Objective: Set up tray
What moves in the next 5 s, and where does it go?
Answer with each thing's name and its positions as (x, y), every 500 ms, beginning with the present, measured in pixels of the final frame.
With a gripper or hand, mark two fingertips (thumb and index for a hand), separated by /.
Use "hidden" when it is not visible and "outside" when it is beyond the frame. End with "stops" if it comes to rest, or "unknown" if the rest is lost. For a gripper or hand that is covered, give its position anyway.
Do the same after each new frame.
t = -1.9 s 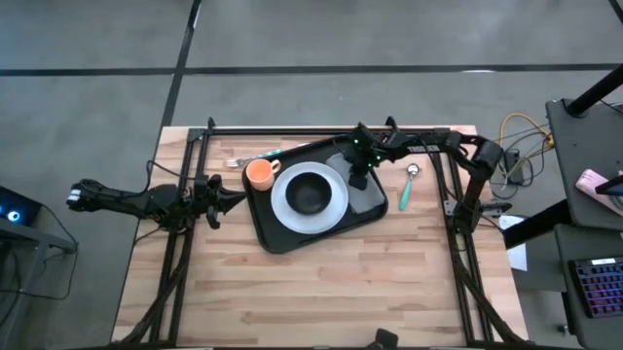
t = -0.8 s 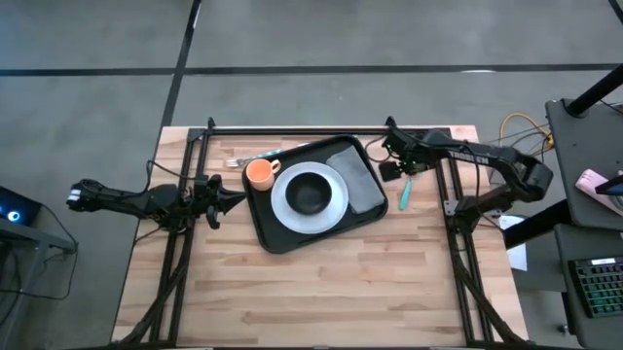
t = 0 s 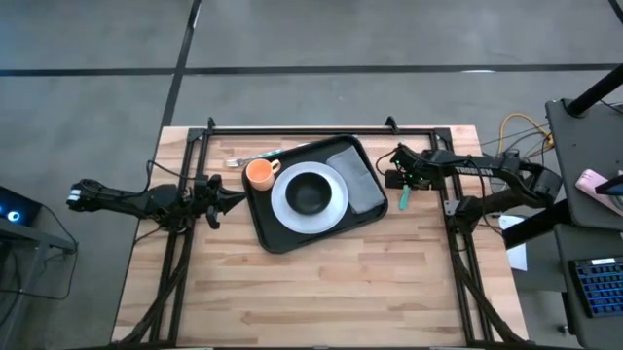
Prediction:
spoon with teal handle: (408, 187) (408, 187) (407, 187) (404, 182) (387, 169) (367, 171) (364, 174) stops
robot's right gripper: (399, 185)/(411, 186) (403, 189)/(411, 190) (406, 189)/(408, 189) (403, 183)/(405, 183) (385, 168)/(386, 167) (365, 173)/(366, 172) (362, 175)/(363, 174) (361, 176)/(364, 175) (347, 170)/(354, 165) (372, 173)/(372, 169) (394, 194)/(394, 194)

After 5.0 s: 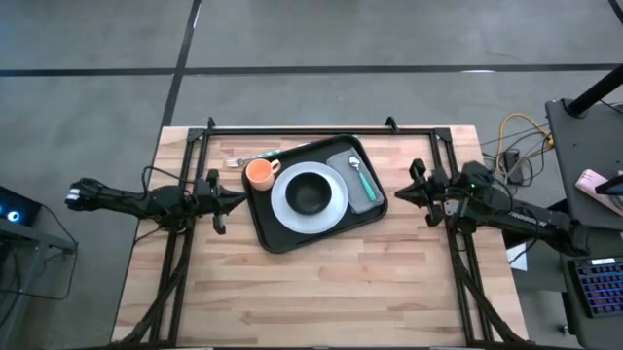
robot's left gripper: (248, 196)/(248, 196) (239, 171)/(240, 173) (244, 124)/(253, 128) (242, 111)/(251, 115) (223, 134)/(233, 135) (218, 156)/(228, 157) (223, 159)/(233, 158) (227, 162)/(236, 161) (233, 160)/(241, 158) stops

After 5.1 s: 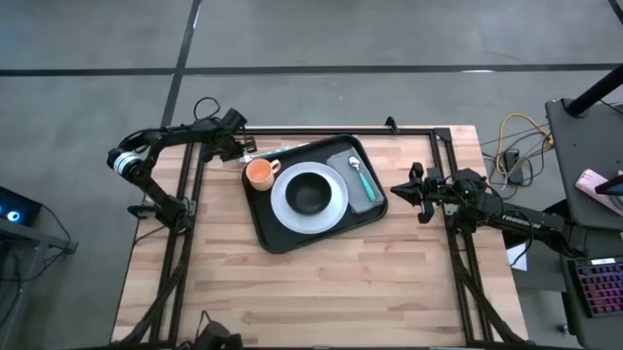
fork with patterned handle: (264, 154) (263, 152) (262, 149) (259, 147) (261, 145) (270, 139) (276, 136) (283, 132) (288, 133) (290, 128) (290, 128)
robot's left gripper: (237, 158)/(238, 158) (237, 153)/(237, 153) (233, 143)/(233, 143) (233, 140)/(234, 140) (235, 138)/(235, 138) (241, 131)/(242, 131) (246, 127)/(246, 127) (251, 124)/(251, 124) (254, 124)/(254, 124) stops
robot's right gripper: (390, 189)/(390, 189) (390, 189)/(390, 189) (390, 189)/(390, 189) (390, 185)/(390, 185) (391, 185)/(391, 185) (394, 168)/(394, 168) (376, 167)/(378, 161) (337, 153)/(341, 141) (304, 144)/(306, 130) (293, 143)/(293, 130) (291, 136)/(292, 125)

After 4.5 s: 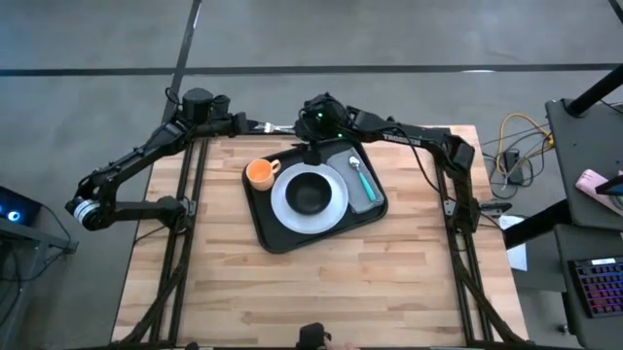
fork with patterned handle: (290, 128) (290, 128) (290, 127) (290, 127) (290, 127) (314, 142) (347, 157) (348, 161) (350, 165) (350, 171) (350, 177)
robot's left gripper: (255, 121)/(255, 121) (256, 121)/(256, 121) (256, 121)/(256, 121) (256, 121)/(256, 121) (254, 118)/(257, 118) (247, 111)/(251, 113) (243, 109)/(248, 111) (252, 124)/(255, 130) (244, 170)/(244, 171) (244, 187)/(244, 187) (246, 196)/(246, 196)
robot's right gripper: (293, 143)/(293, 130) (291, 136)/(292, 125) (296, 133)/(296, 128) (296, 131)/(296, 130) (299, 133)/(300, 132) (324, 151)/(324, 150) (351, 165)/(351, 164) (351, 178)/(352, 177) (354, 176)/(354, 175) (355, 176)/(356, 175) (353, 183)/(353, 183)

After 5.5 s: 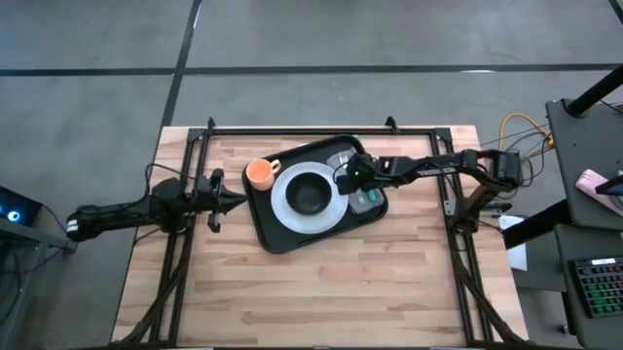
human hand: outside outside outside (409, 329)/(426, 315) (408, 313)/(420, 300) (408, 298)/(414, 285) outside outside outside outside outside
robot's right gripper: (347, 185)/(355, 184) (367, 147)/(374, 144) (368, 136)/(370, 132) (359, 131)/(359, 129) (365, 136)/(363, 130) (362, 136)/(358, 130) (360, 140)/(357, 135) (358, 141)/(356, 138) (360, 130)/(362, 127) (356, 144)/(363, 142) (356, 151)/(363, 149)

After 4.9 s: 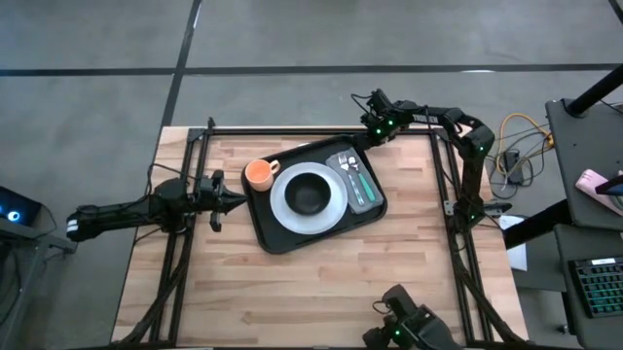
spoon with teal handle: (361, 179) (362, 180) (367, 187) (370, 200) (372, 205) stops
fork with patterned handle: (351, 180) (352, 181) (356, 189) (360, 201) (362, 208) stops
black tray: (313, 194) (315, 197) (320, 210) (323, 222) (324, 228) stops
orange mug: (260, 175) (261, 179) (263, 196) (265, 209) (267, 215) stops
white plate: (309, 198) (310, 201) (316, 214) (319, 227) (320, 233) stops
black bowl: (308, 194) (309, 197) (316, 211) (319, 225) (320, 230) stops
gray napkin: (354, 181) (355, 182) (359, 190) (363, 203) (365, 208) stops
robot's right gripper: (356, 151)/(363, 149) (358, 153)/(360, 153) (360, 161)/(362, 161) (365, 175)/(366, 174) (366, 169)/(371, 167) (349, 143)/(352, 135) (338, 144)/(337, 137) (333, 140)/(331, 135) (336, 146)/(335, 142) (342, 147)/(342, 144) (341, 143)/(341, 143)

